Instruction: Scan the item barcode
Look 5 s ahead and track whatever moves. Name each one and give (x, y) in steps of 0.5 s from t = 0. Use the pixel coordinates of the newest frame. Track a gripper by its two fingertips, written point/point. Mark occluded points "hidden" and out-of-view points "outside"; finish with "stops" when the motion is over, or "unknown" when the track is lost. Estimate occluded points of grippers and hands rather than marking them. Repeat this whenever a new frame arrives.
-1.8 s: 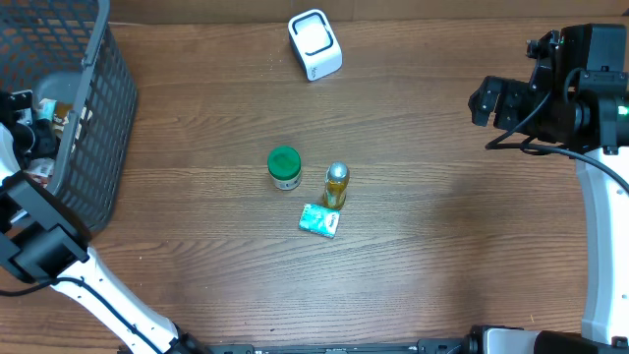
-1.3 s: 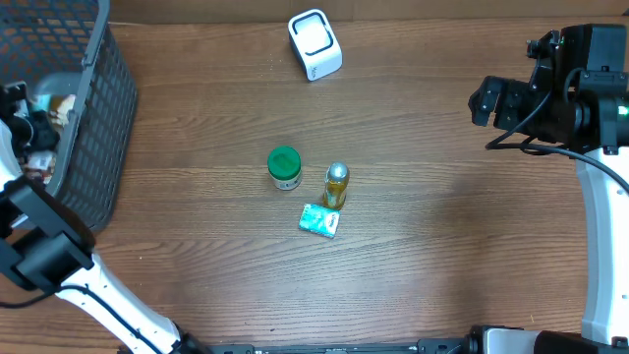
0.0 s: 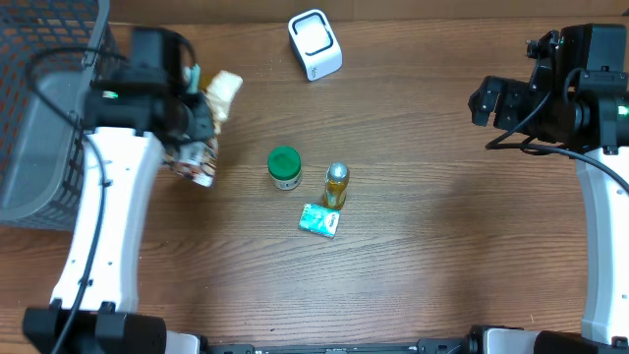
brown and clear snack bag: (201, 130) (221, 162) (225, 182) (225, 185) (225, 185) (226, 185) (233, 186) stops
teal wrapped packet: (192, 91) hidden hidden hidden (221, 162) (226, 160) (236, 159) stops
robot's left gripper: (185, 130)/(197, 126) (210, 166)/(220, 162) (210, 184)/(231, 178) (201, 162)/(240, 154) (161, 158)/(189, 149) (182, 175)/(210, 171) (197, 176)/(225, 174) (155, 107)/(194, 102) (131, 101)/(186, 93) stops

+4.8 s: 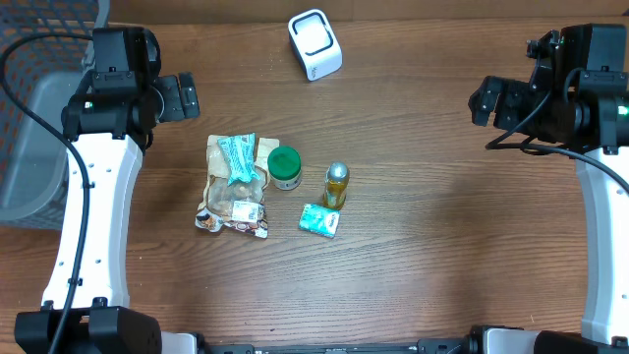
robot's right gripper: (473, 102)/(527, 116) (473, 102)/(527, 116) (473, 102)/(527, 116) (473, 102)/(527, 116) (470, 94)/(523, 108) (438, 116)/(478, 126) (363, 145)/(415, 151) (343, 151)/(394, 159) (342, 158)/(391, 168) (331, 153)/(379, 165) (313, 165)/(362, 176)

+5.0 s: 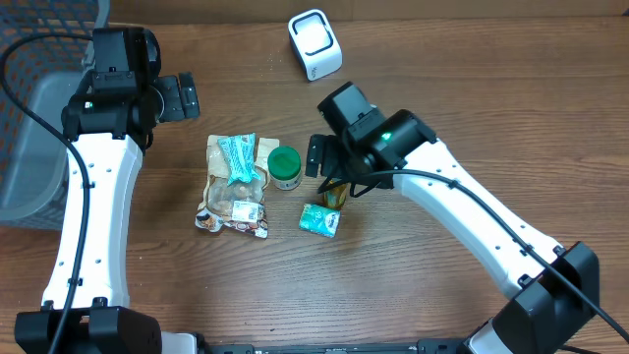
yellow bottle with silver cap: (336, 186) (336, 186) (336, 186) (336, 186) (336, 186) (336, 186) (335, 186) (344, 182) (358, 171) stops
robot's right gripper: (313, 165)/(362, 176) (322, 176)/(357, 184) (324, 177)/(356, 184) (324, 176)/(356, 184) (325, 178)/(353, 185) (323, 175)/(352, 182) (328, 177)/(348, 181) (346, 172)/(362, 173) (357, 159)/(373, 160) (346, 159)/(380, 162) (347, 159)/(377, 161)

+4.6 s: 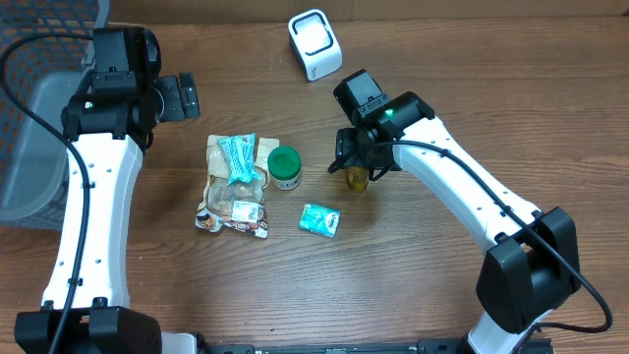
yellow bottle with silver cap: (360, 168) (360, 168) (360, 168) (362, 167) (376, 154) (366, 182) (364, 185) (364, 186) (364, 187) (365, 189) (370, 181)
robot's right gripper: (346, 158)/(380, 161) (348, 158)/(375, 160) (347, 154)/(373, 156) (362, 157)/(375, 158) (385, 138)/(394, 141) (384, 165)/(387, 164) (384, 169)/(386, 168) stops

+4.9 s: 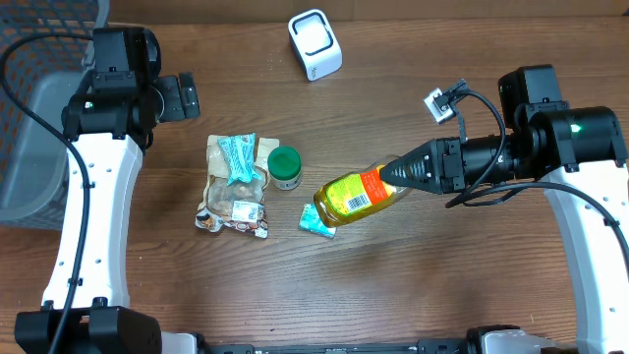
yellow bottle with silver cap: (367, 191) (384, 140) (366, 88) (340, 35) (332, 14) (332, 16) (339, 18) hidden hidden hidden (486, 137)
robot's right gripper: (385, 174)/(388, 174) (397, 128)/(406, 127) (384, 59)/(398, 56) (320, 40)/(331, 31) (317, 27)/(326, 18) (316, 29)/(324, 20) (325, 27)/(334, 20) (399, 21)/(414, 15) (487, 88)/(501, 90) (488, 116)/(504, 121) (479, 123)/(505, 131)

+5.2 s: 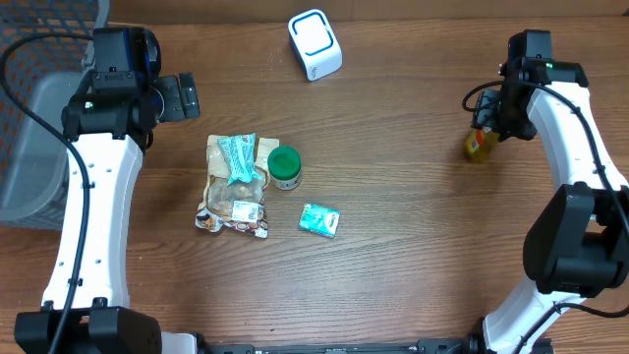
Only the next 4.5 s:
robot's right gripper: (477, 122)/(507, 131) (455, 92)/(484, 101) (378, 149)/(401, 150) (348, 198)/(370, 195) (330, 199)/(373, 192) (345, 204)/(362, 201) (319, 218)/(336, 212) (319, 215)/(330, 208) (318, 224)/(330, 210) (323, 220)/(329, 213)

